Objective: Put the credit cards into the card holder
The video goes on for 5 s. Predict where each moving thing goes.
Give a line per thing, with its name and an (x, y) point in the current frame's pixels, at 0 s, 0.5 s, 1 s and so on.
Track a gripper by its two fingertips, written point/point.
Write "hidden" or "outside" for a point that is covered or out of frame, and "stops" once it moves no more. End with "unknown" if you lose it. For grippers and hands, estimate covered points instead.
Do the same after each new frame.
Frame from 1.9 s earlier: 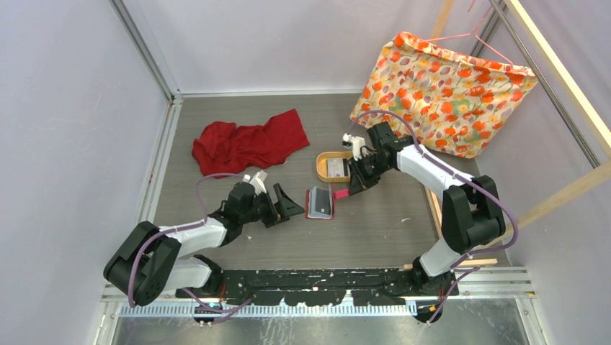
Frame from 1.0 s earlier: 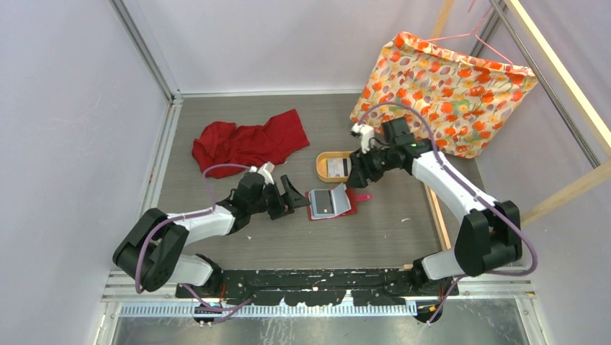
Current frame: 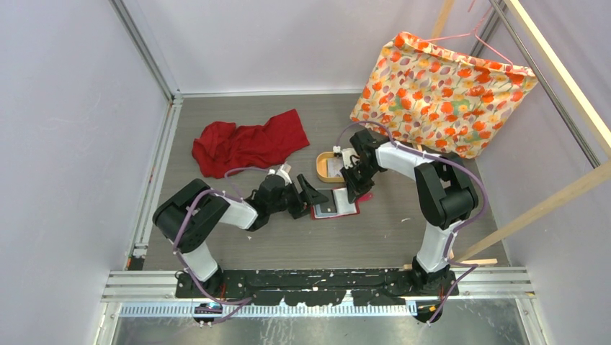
red card holder: (334, 203) (335, 205) (334, 209) (333, 211) (334, 211) (335, 211) (337, 212) (344, 212) (354, 212) stops
robot's left gripper: (316, 209)/(327, 199) (331, 201)/(333, 200) (318, 206)/(320, 206) (340, 219)/(352, 220) (331, 203)/(341, 205) (319, 215)/(327, 215) (326, 215)/(332, 215) (334, 218)/(337, 217) (347, 221)/(349, 220) stops
robot's right gripper: (352, 202)/(352, 201) (348, 202)/(350, 201) (355, 188)/(360, 186) (362, 186)/(368, 185) (361, 200)/(366, 199) (363, 208)/(371, 206) (362, 210)/(367, 209) (365, 204)/(370, 204) (372, 201)/(378, 200) stops

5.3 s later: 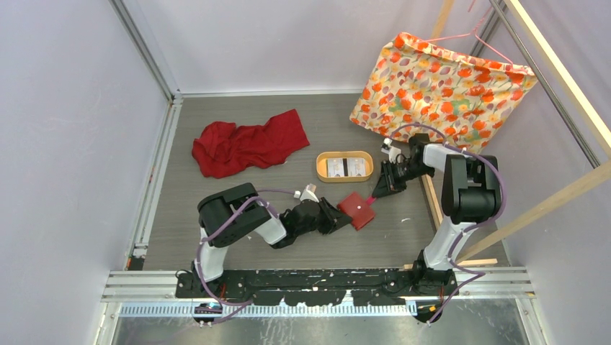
robot's left gripper: (349, 221)/(351, 219) (349, 221)/(352, 219) (350, 221)/(352, 218) (350, 221)/(352, 218) (350, 221)/(353, 218) (350, 221)/(355, 216) (331, 214)/(339, 213) (346, 195)/(353, 199) stops

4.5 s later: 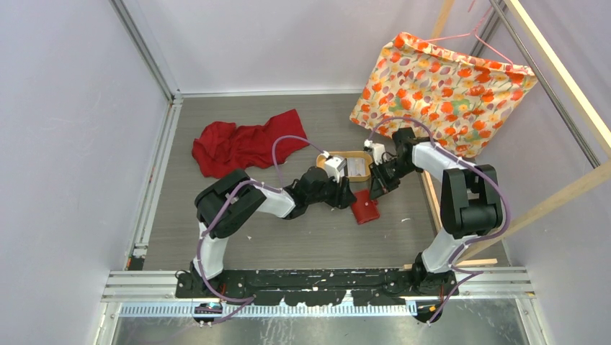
red card holder: (364, 207) (361, 209) (361, 209) (361, 209) (362, 209) (365, 208) (361, 209) (359, 210) (355, 213) stops
robot's left gripper: (347, 194)/(356, 198) (343, 197)/(352, 201) (337, 201)/(348, 203) (344, 210)/(357, 208) (353, 207)/(359, 206) (354, 207)/(360, 205) (346, 210)/(354, 209) (328, 216)/(336, 217) (294, 189)/(315, 199) (313, 221)/(328, 223) (334, 224)/(348, 220)
robot's right gripper: (371, 198)/(371, 198) (367, 200)/(367, 200) (367, 201)/(367, 201) (366, 201)/(366, 201) (365, 202)/(365, 202) (371, 199)/(372, 198) (377, 198)/(386, 193) (367, 197)/(369, 196) (339, 208)/(341, 205) (351, 196)/(355, 186) (367, 202)/(374, 197)

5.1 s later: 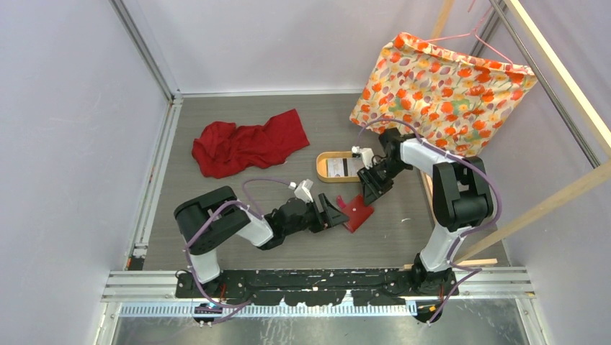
robot's left gripper: (336, 221)/(348, 217) (329, 217)/(339, 213) (324, 214)/(331, 213) (322, 219)/(333, 217) (329, 218)/(336, 216) stops
robot's right gripper: (365, 204)/(370, 201) (358, 213)/(360, 213) (356, 202)/(364, 189) (351, 198)/(347, 187) (344, 199)/(342, 187) (345, 200)/(344, 195) (345, 201)/(344, 198) (344, 199)/(344, 198) (345, 200)/(344, 198) (345, 199)/(345, 199) (348, 205)/(348, 205)

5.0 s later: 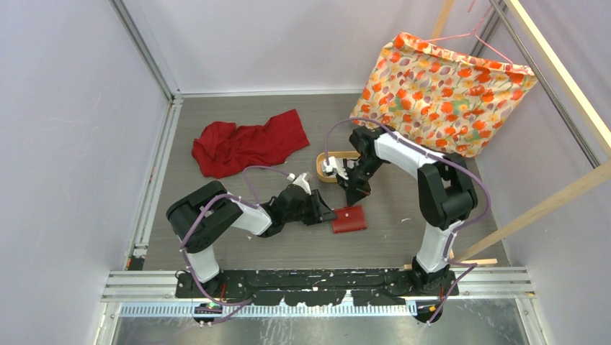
robot's right gripper: (348, 205)/(348, 205) (348, 214)/(348, 214) (347, 214)/(347, 214) (348, 216)/(348, 216) (348, 218)/(348, 218) (349, 221)/(349, 221) (349, 223)/(349, 223) (351, 219)/(351, 216) (348, 208)/(351, 199) stops

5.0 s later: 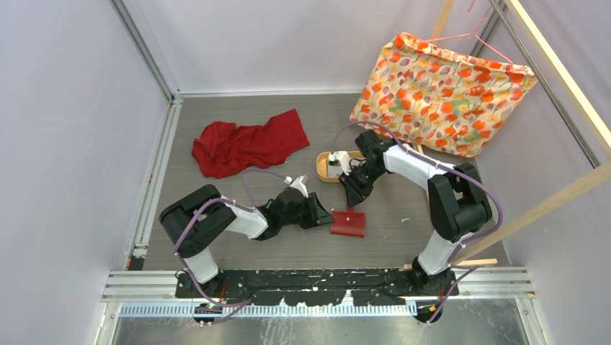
robot's left gripper: (328, 221)/(334, 219) (329, 221)/(334, 220) (330, 221)/(335, 220) (324, 223)/(331, 221) (325, 242)/(335, 237) (329, 237)/(337, 227) (330, 234)/(335, 226) (335, 233)/(339, 224) stops
robot's right gripper: (349, 206)/(350, 203) (349, 204)/(349, 204) (349, 211)/(349, 211) (348, 214)/(348, 214) (348, 214)/(348, 214) (349, 215)/(349, 215) stops

